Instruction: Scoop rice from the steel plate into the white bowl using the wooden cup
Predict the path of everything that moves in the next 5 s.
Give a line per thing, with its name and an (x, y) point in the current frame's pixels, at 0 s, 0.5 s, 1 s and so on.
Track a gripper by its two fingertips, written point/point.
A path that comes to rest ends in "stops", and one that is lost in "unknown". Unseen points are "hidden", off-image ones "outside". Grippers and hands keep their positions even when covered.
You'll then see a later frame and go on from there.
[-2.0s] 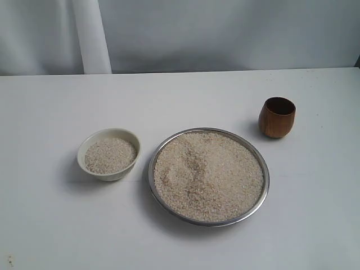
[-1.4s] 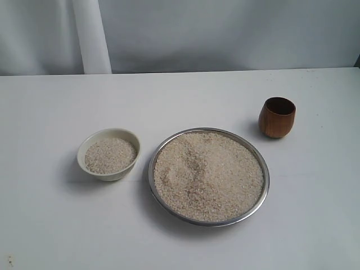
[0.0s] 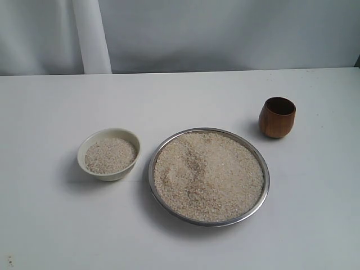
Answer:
robot's right gripper: outside outside outside outside (291, 93)/(301, 90) (259, 113)/(297, 95) (257, 126)/(294, 112) (256, 121)/(293, 108) (250, 119)/(284, 106) (254, 117)/(279, 108) (251, 119)/(275, 108)

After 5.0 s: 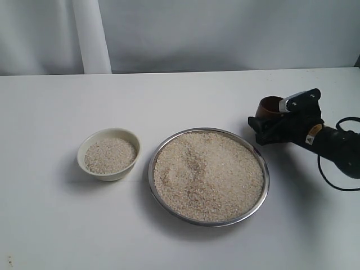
wooden cup: (272, 116) (274, 55) (265, 65) (250, 89) (234, 113) (222, 133) (223, 135) hidden hidden (235, 171) (232, 171)
robot's right gripper: (251, 119)/(275, 108) (252, 66)/(284, 46) (250, 85)/(269, 45) (259, 136)/(249, 98) (242, 135)/(220, 102) (242, 152)/(220, 122) (242, 153)/(220, 121) (246, 153)/(229, 119) (268, 174)/(249, 139) (247, 186)/(231, 150) (238, 190)/(228, 154)

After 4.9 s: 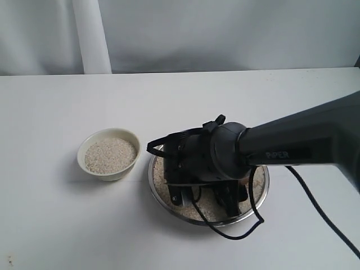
wooden cup: (233, 171) (229, 169) (223, 167) (216, 156) (205, 127) (176, 93) (127, 93) hidden (125, 119) (137, 111) (128, 110)
robot's right gripper: (239, 191)/(227, 154) (227, 189)/(225, 152) (215, 192)/(219, 156) (201, 187)/(212, 154) (183, 135)/(208, 109) (160, 95)/(188, 67) (110, 103)/(131, 71) (120, 132)/(124, 96) (133, 136)/(123, 102) (147, 125)/(129, 93) (141, 122)/(117, 93)

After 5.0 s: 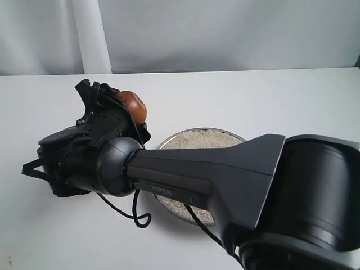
wooden cup: (128, 110) (126, 102) (162, 74) (195, 84) (227, 119) (232, 139) (226, 148) (218, 152) (213, 154) (206, 156) (204, 145)
robot's right gripper: (141, 122)/(117, 93) (141, 113)/(114, 86) (152, 97)/(155, 53) (194, 104)/(194, 65) (241, 139)/(226, 106) (246, 151)/(227, 123) (234, 166)/(217, 137) (225, 177)/(213, 146) (218, 183)/(210, 150) (208, 186)/(213, 153) (199, 180)/(213, 149)

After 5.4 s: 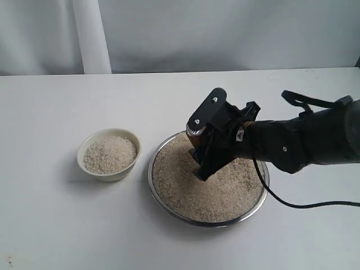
wooden cup: (203, 136) (155, 102) (106, 82) hidden (128, 115) (139, 113) (139, 108) (125, 105) (121, 105) (117, 103) (117, 96)
robot's right gripper: (194, 155)/(215, 127) (176, 99)/(202, 70) (102, 104)/(123, 72) (123, 130)/(122, 93) (137, 131)/(124, 98) (149, 128)/(130, 97) (151, 122)/(129, 92) (137, 117)/(113, 89) (125, 116)/(99, 88) (128, 118)/(103, 89) (131, 106)/(100, 82)

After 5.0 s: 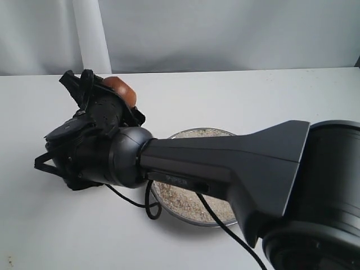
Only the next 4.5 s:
wooden cup: (117, 96) (140, 78) (148, 97) (152, 136) (169, 150) (190, 148) (211, 146) (230, 155) (230, 163) (222, 165)
robot's right gripper: (131, 106)/(100, 82) (123, 100)/(121, 56) (151, 136)/(154, 93) (150, 169)/(153, 129) (179, 181)/(181, 144) (215, 188)/(210, 151) (226, 163)/(217, 128) (243, 168)/(227, 135) (240, 183)/(226, 150) (231, 188)/(219, 153)

